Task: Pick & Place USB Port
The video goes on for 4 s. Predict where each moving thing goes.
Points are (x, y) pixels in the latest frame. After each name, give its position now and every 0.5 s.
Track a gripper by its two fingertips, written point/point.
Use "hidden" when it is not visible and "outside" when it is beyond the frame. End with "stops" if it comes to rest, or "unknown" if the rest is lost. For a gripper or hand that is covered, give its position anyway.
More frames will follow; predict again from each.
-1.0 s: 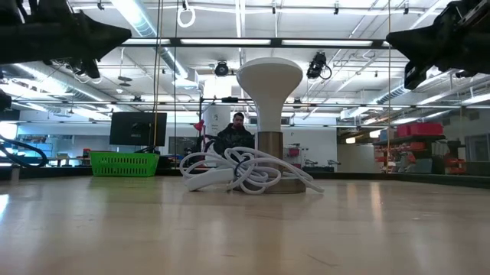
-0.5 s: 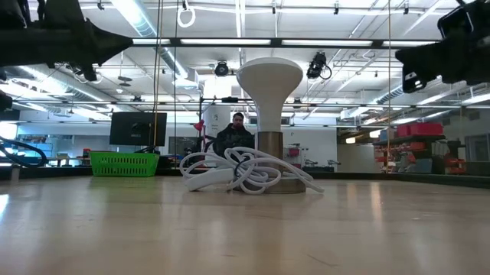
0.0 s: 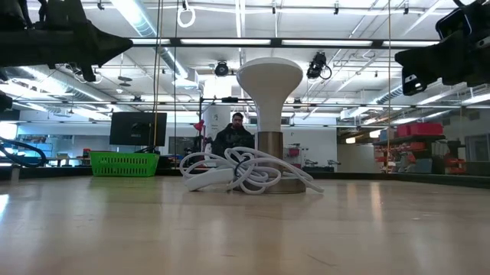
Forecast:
robot's left gripper: (132, 44)/(132, 43) (124, 60)/(123, 59) (111, 49)/(110, 48) stops

